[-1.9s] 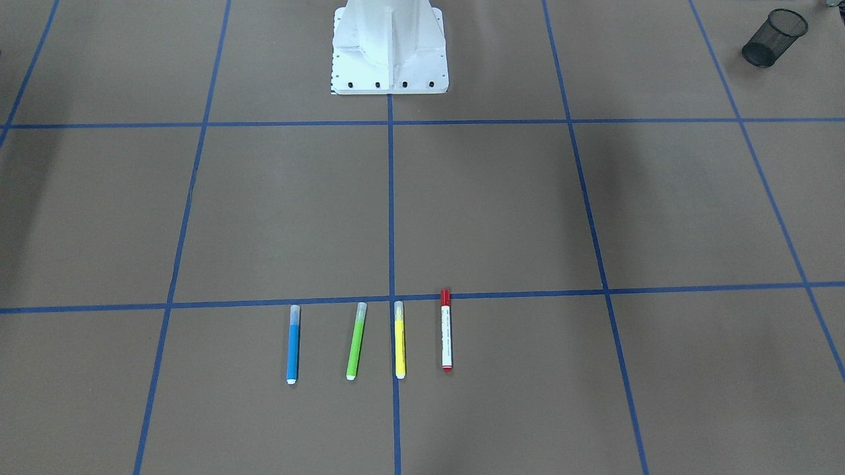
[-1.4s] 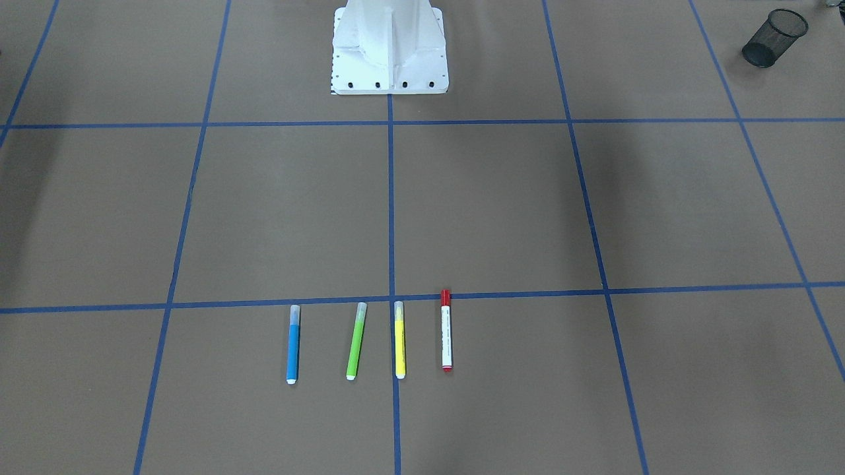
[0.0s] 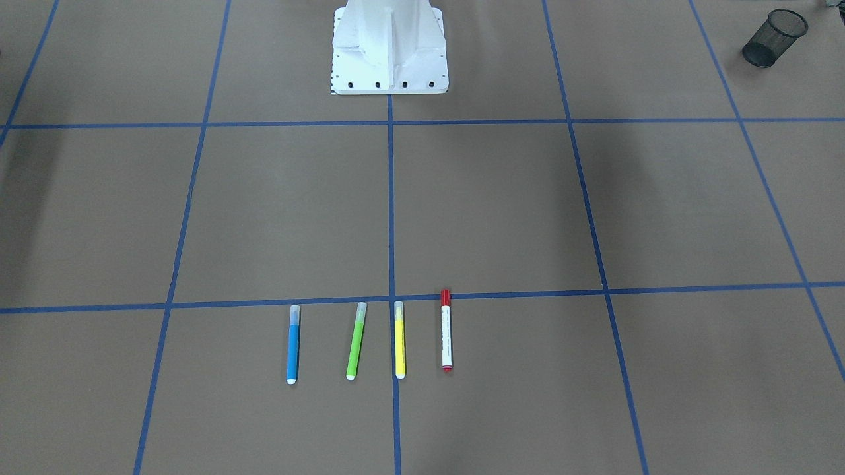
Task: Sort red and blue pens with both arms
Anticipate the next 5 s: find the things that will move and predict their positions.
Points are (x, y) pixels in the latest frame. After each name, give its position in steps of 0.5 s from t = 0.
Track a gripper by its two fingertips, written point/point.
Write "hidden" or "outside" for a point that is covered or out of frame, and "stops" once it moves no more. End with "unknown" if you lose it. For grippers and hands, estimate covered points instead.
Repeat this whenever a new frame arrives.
robot's left gripper: outside outside/(832, 232) (746, 281)/(686, 268) (606, 303)/(550, 292) (510, 320)/(457, 312) (475, 308)/(428, 303) (467, 308)/(428, 305) (461, 310)/(425, 308) (452, 308)/(425, 306) stops
robot's right gripper: outside outside outside (19, 274)/outside (85, 276)/(28, 288) (134, 290)/(77, 302) (159, 296)/(103, 307) (173, 296)/(117, 306) stops

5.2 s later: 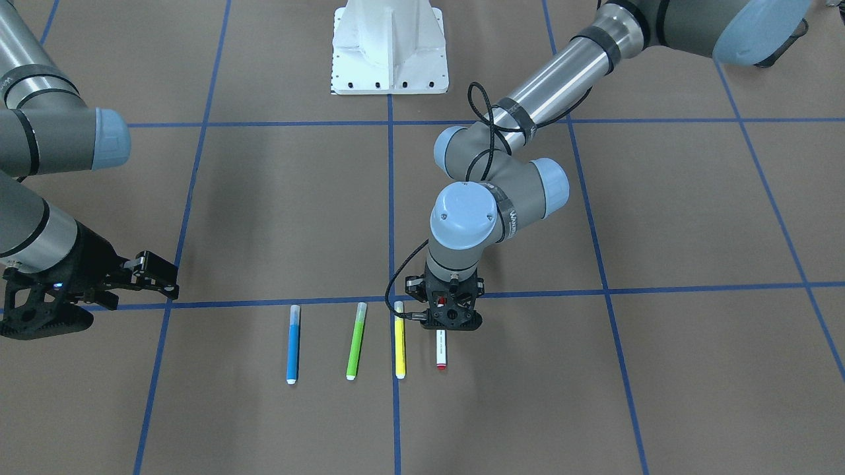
red and white pen: (441, 327) (458, 345) (476, 362) (492, 373) (505, 367) (515, 362) (521, 359) (524, 358) stops
robot's left gripper: (444, 305)/(435, 305) (452, 316)/(443, 316) (476, 334)/(467, 335) (488, 342)/(479, 342) (505, 332)/(496, 332) (512, 329)/(503, 329) (518, 326)/(509, 326) stops
robot's right gripper: (176, 295)/(120, 305) (182, 295)/(125, 306) (251, 317)/(195, 321) (296, 326)/(243, 326) (310, 321)/(264, 321) (308, 318)/(270, 319) (305, 317)/(273, 319) (305, 317)/(276, 318) (308, 315)/(281, 317) (307, 316)/(285, 317) (301, 316)/(290, 317)

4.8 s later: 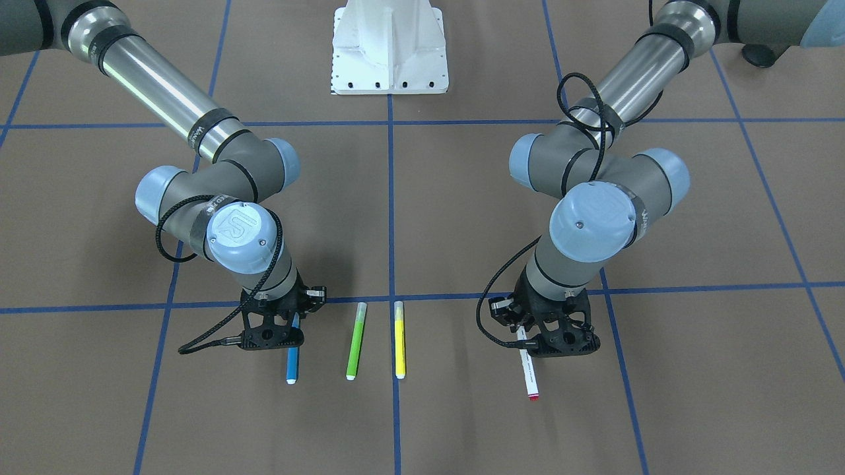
red and white pen: (527, 358) (534, 362) (576, 362) (647, 343) (726, 311) (806, 278) hidden hidden hidden hidden hidden
blue pen: (293, 344) (288, 350) (230, 357) hidden hidden hidden hidden hidden hidden hidden hidden
robot's left gripper: (522, 326)/(512, 327) (523, 328)/(514, 328) (564, 331)/(555, 332) (646, 310)/(635, 310) (746, 292)/(734, 291) (832, 261)/(819, 259) (844, 217)/(832, 215) outside/(842, 175) outside outside outside
robot's right gripper: (305, 316)/(287, 317) (301, 318)/(292, 319) (254, 325)/(244, 326) (125, 322)/(113, 324) (4, 296)/outside outside outside outside outside outside outside

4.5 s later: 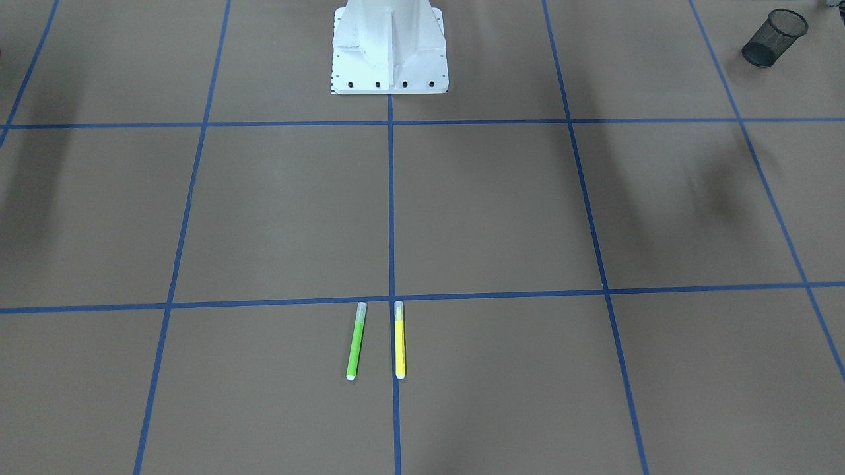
red and white pen: hidden hidden (800, 9) (798, 8) (793, 6) (790, 5) (790, 3) (791, 2) (793, 2) (788, 12) (782, 23)

